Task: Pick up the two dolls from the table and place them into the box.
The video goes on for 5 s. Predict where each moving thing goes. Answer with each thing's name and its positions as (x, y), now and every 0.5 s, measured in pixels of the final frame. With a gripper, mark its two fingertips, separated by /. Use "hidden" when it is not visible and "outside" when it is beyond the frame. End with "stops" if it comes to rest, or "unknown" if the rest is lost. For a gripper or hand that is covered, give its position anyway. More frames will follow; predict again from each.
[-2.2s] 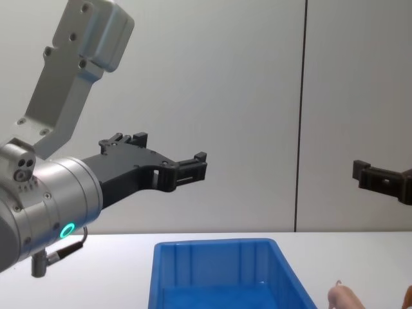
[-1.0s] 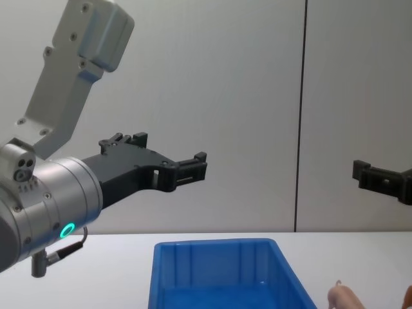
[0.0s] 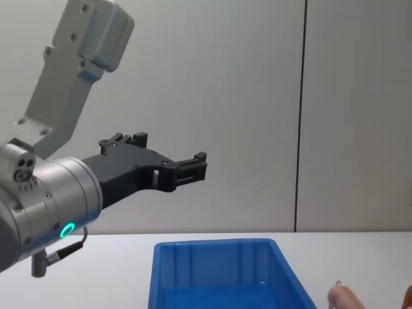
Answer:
brown toy lion: (409, 300) (409, 300) (409, 300) (409, 300) (409, 299) (408, 298) (407, 298) (406, 279) (404, 219) (382, 168) (333, 167)
robot's right gripper: outside outside outside outside outside outside outside (404, 307)/outside (401, 238)/outside (368, 173)/(390, 168) (314, 176)/(334, 172)

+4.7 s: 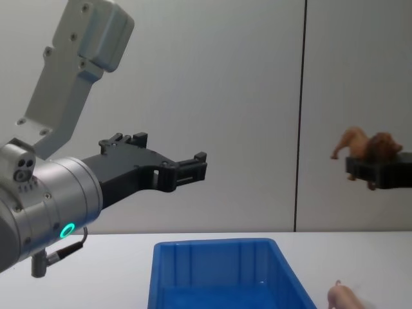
brown toy lion: (368, 153) (310, 176) (262, 235) (214, 295) (205, 307) stops
robot's right gripper: (349, 167)/(370, 163) (293, 190)/(312, 187) (242, 251)/(263, 248) (211, 279)/(254, 272) (213, 259)/(261, 252) (268, 205)/(315, 203) (333, 218)/(383, 220) (340, 235)/(391, 237) (349, 258)/(403, 260) (333, 283)/(386, 284) (328, 296)/(381, 296)

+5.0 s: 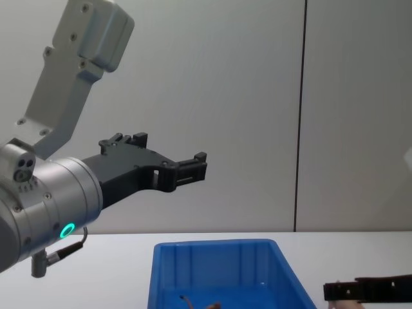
brown toy lion: (205, 307) (205, 307) (205, 307) (205, 307) (205, 307) (205, 307) (205, 307) (205, 307) (201, 305) (192, 306) (192, 306)
pink toy pig: (348, 303) (348, 303) (348, 303) (348, 302) (350, 289) (346, 235) (310, 206) (272, 263) (274, 303) stops
robot's right gripper: (328, 296)/(381, 296) (319, 302)/(371, 301) (321, 308)/(365, 307) (333, 308)/(353, 308) (335, 288)/(353, 288) (328, 230)/(346, 230) (293, 201)/(310, 202) (256, 234)/(273, 235) (223, 277)/(257, 280) (210, 273)/(257, 277) (221, 225)/(266, 228)

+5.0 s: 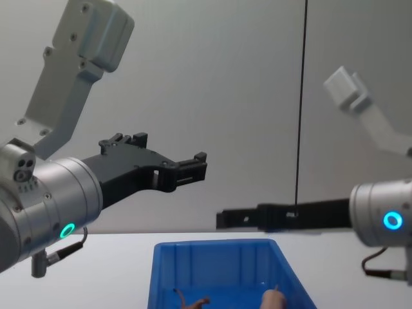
robot's left gripper: (143, 138)/(198, 157) (143, 138)/(198, 157) (143, 138)/(198, 157) (143, 139)/(198, 158) (114, 161)/(172, 178) (56, 227)/(120, 247) (20, 293)/outside outside outside outside outside
robot's right gripper: (221, 225)/(266, 228) (270, 192)/(316, 194) (323, 183)/(373, 183) (344, 181)/(395, 180) (350, 180)/(401, 179) stops

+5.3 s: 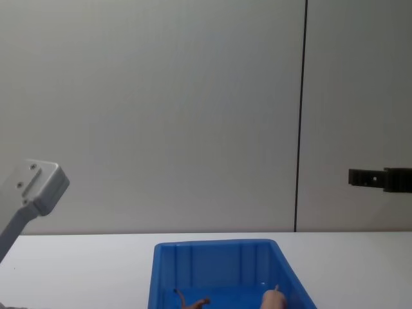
pink toy pig: (274, 303) (274, 303) (274, 303) (274, 303) (274, 303) (274, 303) (274, 303) (274, 303) (274, 303) (270, 303) (263, 304)
round blue toy: hidden hidden hidden hidden hidden (67, 293) (93, 232) (138, 186) (194, 191) hidden hidden
robot's left gripper: outside outside outside outside outside (61, 293)/(85, 298) (82, 211)/(99, 214) (134, 162)/(146, 164) (192, 170)/(200, 171) (241, 218)/(249, 219) (256, 243)/(283, 249)

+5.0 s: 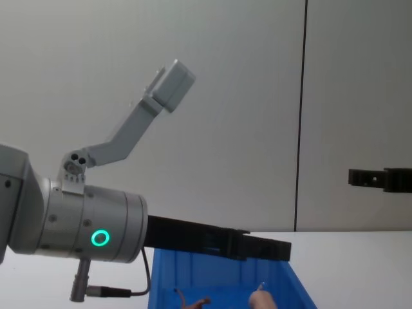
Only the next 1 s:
robot's left gripper: (256, 243)/(283, 249) (247, 238)/(293, 248) (216, 193)/(263, 203)

